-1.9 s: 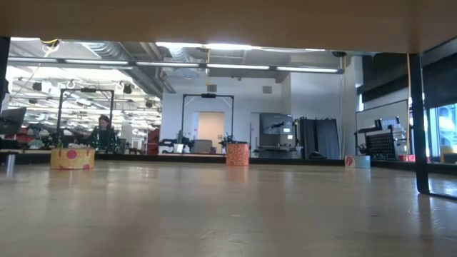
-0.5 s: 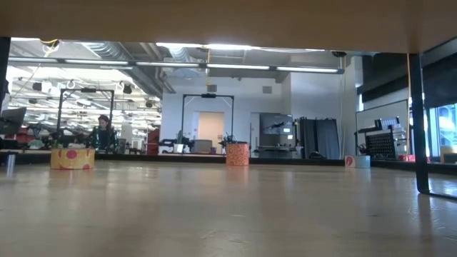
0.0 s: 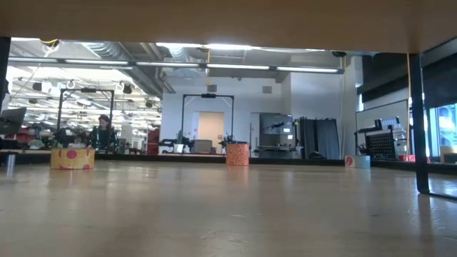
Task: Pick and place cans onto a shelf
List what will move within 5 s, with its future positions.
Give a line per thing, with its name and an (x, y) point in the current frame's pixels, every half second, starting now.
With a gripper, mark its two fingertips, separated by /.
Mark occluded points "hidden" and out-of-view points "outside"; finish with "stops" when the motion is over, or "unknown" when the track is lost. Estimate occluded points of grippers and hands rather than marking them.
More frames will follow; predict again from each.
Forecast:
right gripper: outside outside outside outside outside outside outside (241, 84)/(274, 84) (238, 103)/(268, 97) (237, 113)/(258, 108) (238, 122)/(246, 119)

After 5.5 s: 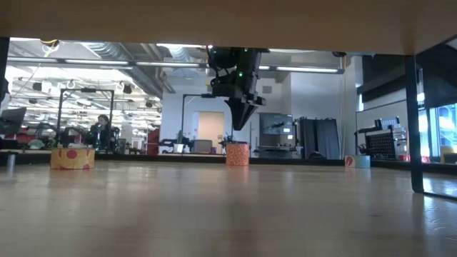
right gripper: (238, 131)/(235, 129) (239, 138)/(237, 136) (240, 144)/(239, 142) (236, 149)/(236, 147) (239, 146)/(238, 147) (240, 147)/(240, 147) (246, 149)/(245, 148) (237, 145)/(237, 147) stops

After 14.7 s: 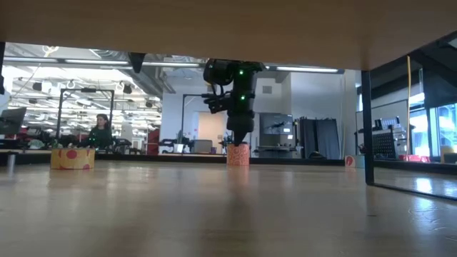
right gripper: (236, 146)/(236, 148) (240, 145)/(238, 147) (246, 145)/(242, 146) (244, 145)/(241, 146) (243, 146)/(241, 146) stops

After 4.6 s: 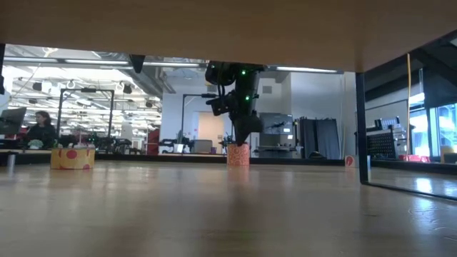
right gripper: (239, 146)/(238, 146) (240, 146)/(238, 146) (238, 147)/(237, 146) (236, 147)/(236, 146) (236, 147)/(236, 146) (238, 146)/(237, 146) (240, 144)/(238, 144) (245, 134)/(242, 134) (256, 119)/(254, 118) (254, 121)/(252, 120) (252, 123)/(249, 122)

